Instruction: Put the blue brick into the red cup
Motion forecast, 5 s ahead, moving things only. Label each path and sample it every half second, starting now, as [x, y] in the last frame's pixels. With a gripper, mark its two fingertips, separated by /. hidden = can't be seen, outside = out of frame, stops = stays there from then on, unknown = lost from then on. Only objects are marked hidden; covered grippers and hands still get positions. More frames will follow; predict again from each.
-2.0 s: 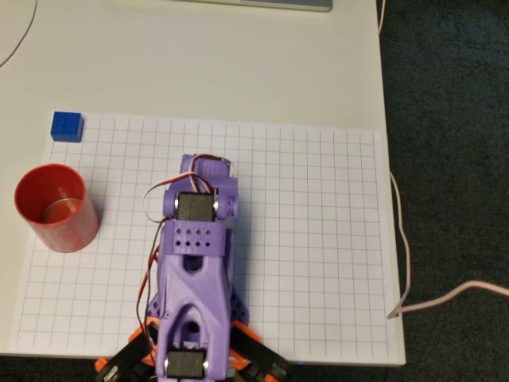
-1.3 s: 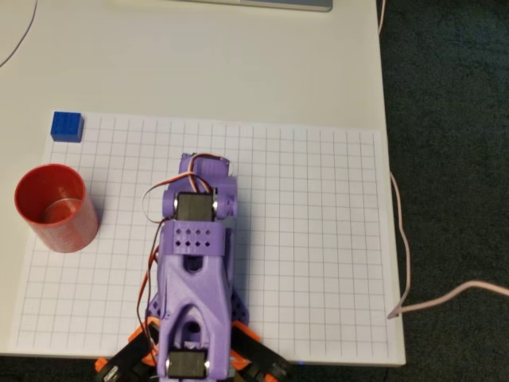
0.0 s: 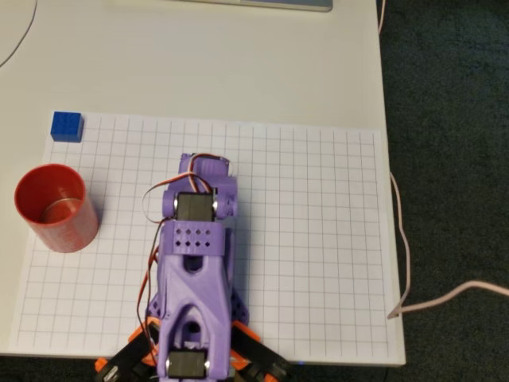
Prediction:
gripper: [207, 177]/[207, 177] [207, 177]/[207, 177] [249, 159]/[249, 159] [258, 113]/[258, 113] [198, 111]/[198, 111] [98, 106]/[98, 106] [55, 94]/[55, 94] [80, 110]/[80, 110] [66, 113]/[66, 113] [65, 118]/[58, 118] [73, 113]/[4, 115]

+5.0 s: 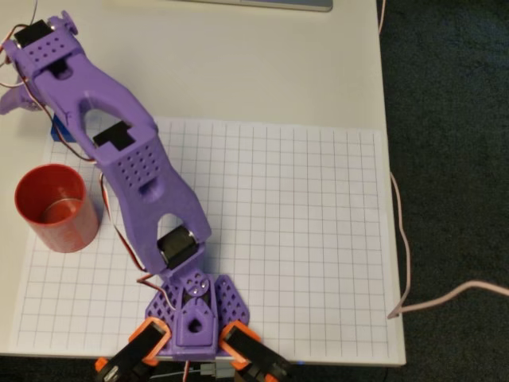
blue brick: [68, 127] [68, 127] [78, 125] [82, 60] [10, 130] [52, 162] [37, 176] [30, 191] [34, 185] [59, 214] [52, 213]
gripper: [73, 113]/[4, 115] [90, 128]/[26, 127] [92, 127]/[72, 127] [91, 63]/[71, 54] [21, 129]/outside [69, 164]/[45, 163] [62, 175]/[35, 168] [46, 199]/[18, 193] [54, 188]/[26, 183] [55, 183]/outside [58, 183]/[57, 183]

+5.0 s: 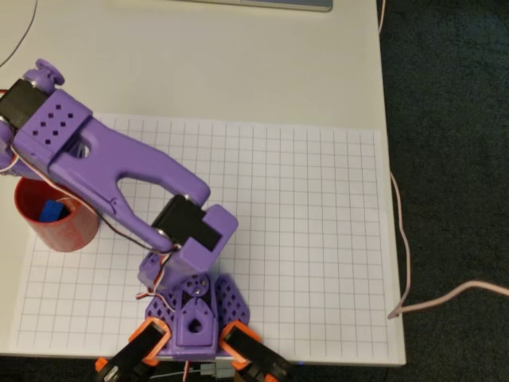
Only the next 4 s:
gripper: [58, 183]/[57, 183] [95, 91]/[95, 91] [215, 31]/[215, 31] [208, 96]/[208, 96] [205, 128]/[205, 128] [205, 175]/[205, 175] [211, 199]/[209, 196] stops

